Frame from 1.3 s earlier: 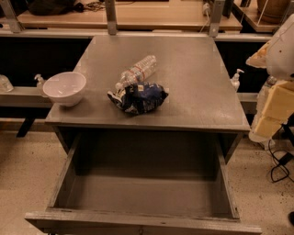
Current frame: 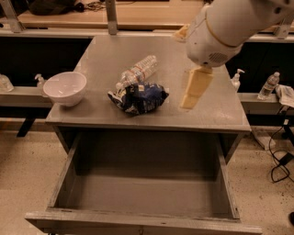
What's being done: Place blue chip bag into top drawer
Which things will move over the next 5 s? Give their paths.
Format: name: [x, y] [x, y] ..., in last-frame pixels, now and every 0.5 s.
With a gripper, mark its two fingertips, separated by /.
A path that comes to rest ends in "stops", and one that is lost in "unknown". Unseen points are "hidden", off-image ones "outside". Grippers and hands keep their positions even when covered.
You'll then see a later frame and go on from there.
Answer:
blue chip bag: [139, 98] [139, 98] [139, 98] [139, 98] [139, 98] [138, 98] [137, 99] [138, 95] [160, 102] [181, 114] [178, 122]
robot gripper with yellow fingers: [186, 107]/[174, 36] [161, 115]/[153, 51] [149, 122]/[145, 64] [145, 126]/[144, 72] [146, 128]/[145, 74] [142, 117]/[140, 80] [140, 106]/[139, 86] [142, 100]/[143, 81] [168, 106]/[166, 87] [193, 118]/[187, 97] [192, 127]/[185, 105]

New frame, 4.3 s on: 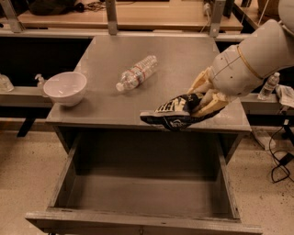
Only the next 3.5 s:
blue chip bag: [182, 111] [179, 119] [175, 149] [172, 178] [173, 189] [174, 198] [176, 201] [177, 204]
robot gripper with yellow fingers: [193, 115]/[187, 94] [192, 124]/[185, 102] [192, 153]/[184, 132] [191, 183]/[182, 162] [187, 194]/[181, 173] [187, 206]/[180, 176] [196, 221]/[179, 163] [202, 231]/[179, 155]

